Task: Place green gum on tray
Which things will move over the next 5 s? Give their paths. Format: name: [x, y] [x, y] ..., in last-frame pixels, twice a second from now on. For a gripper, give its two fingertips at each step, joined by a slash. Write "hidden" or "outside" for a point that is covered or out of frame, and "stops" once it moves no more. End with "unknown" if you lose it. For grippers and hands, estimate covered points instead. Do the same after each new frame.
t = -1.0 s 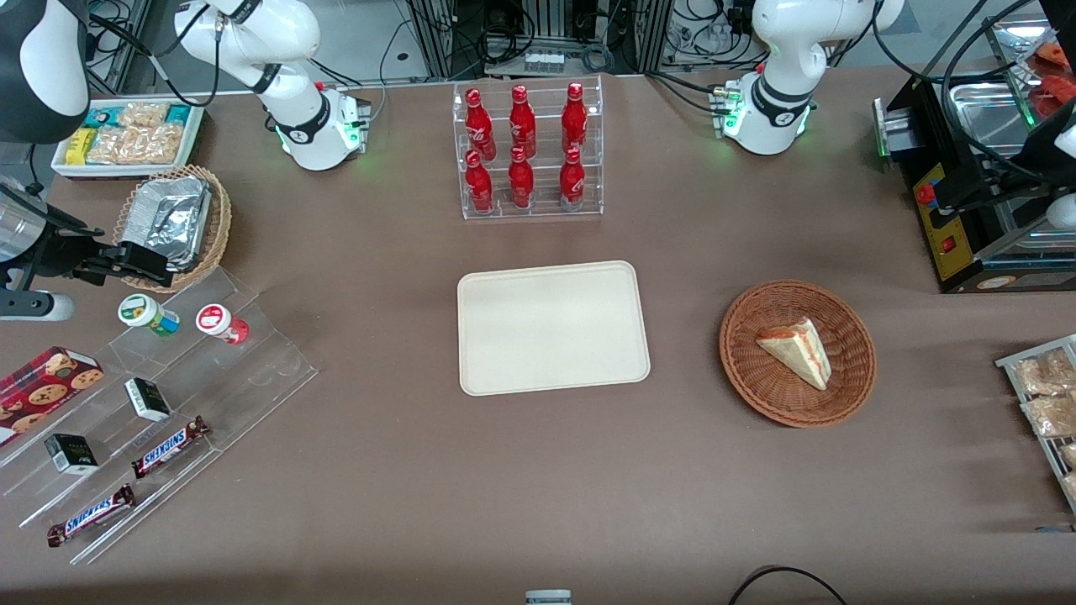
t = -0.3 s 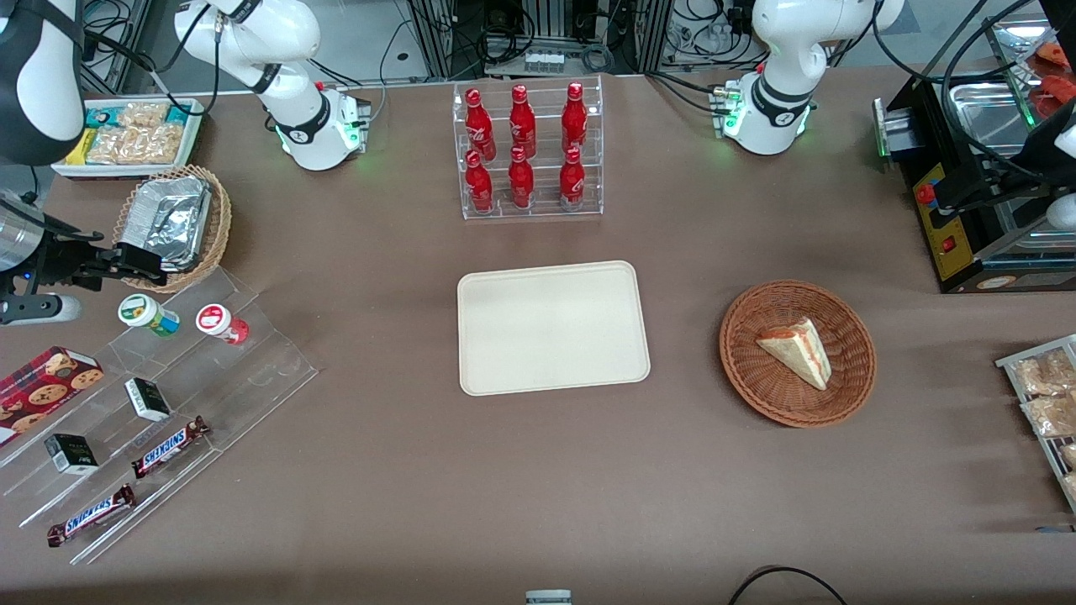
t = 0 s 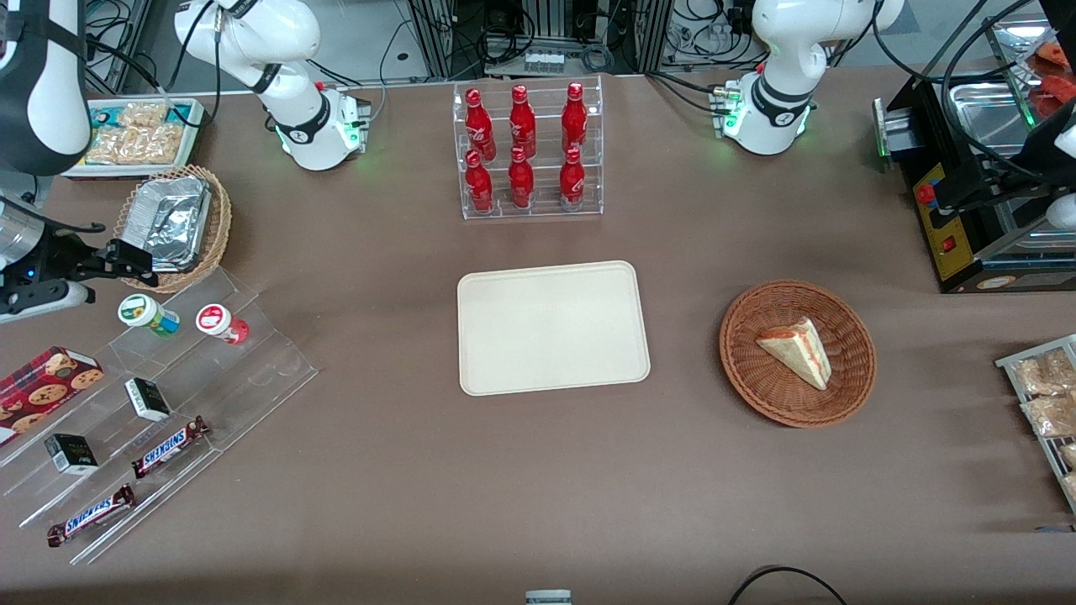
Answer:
green gum bottle: [148, 314] [148, 314] [148, 314] [148, 314] [148, 314] [148, 314] [160, 312] [215, 304] [269, 296] hidden hidden
gripper: [97, 297]/[154, 283] [85, 315]/[139, 286] [102, 323]/[151, 292] [111, 326]/[158, 296] [114, 326]/[161, 297] [123, 325]/[161, 301] [125, 328]/[155, 309] [135, 316]/[168, 297] [245, 297]/[280, 282] [396, 288]/[430, 281] [479, 298]/[510, 295]

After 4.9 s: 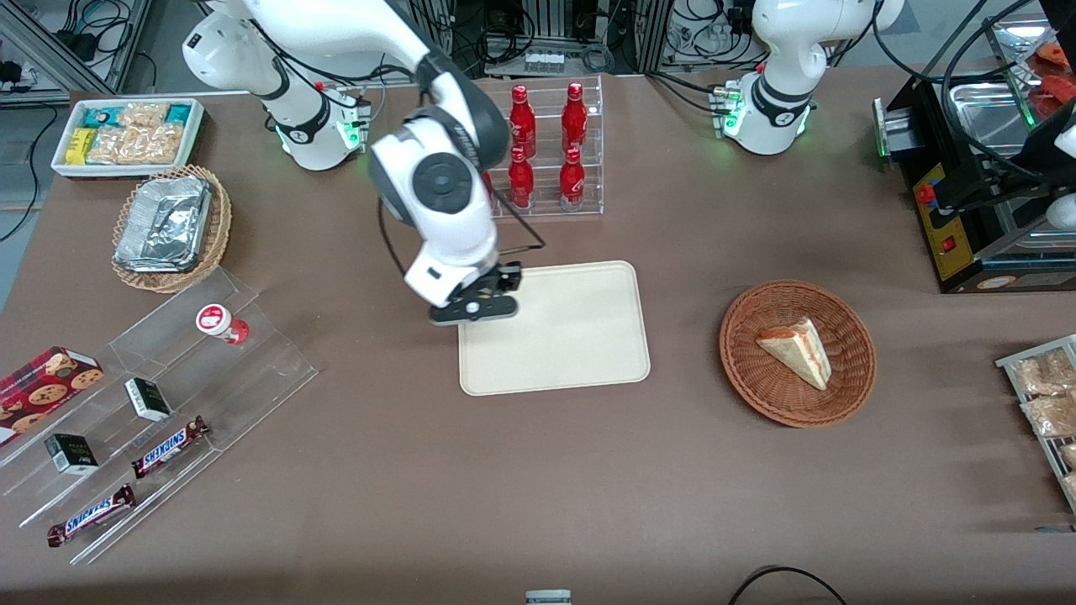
gripper: [468, 299]/[500, 296] [523, 297]/[552, 295] [533, 315]/[560, 312] [533, 315]/[560, 313] [536, 312]/[567, 309] [521, 322]/[567, 319] [444, 301]/[496, 298] [316, 266]/[371, 262] [195, 257]/[251, 254] [150, 271]/[210, 271] [121, 283]/[180, 284]

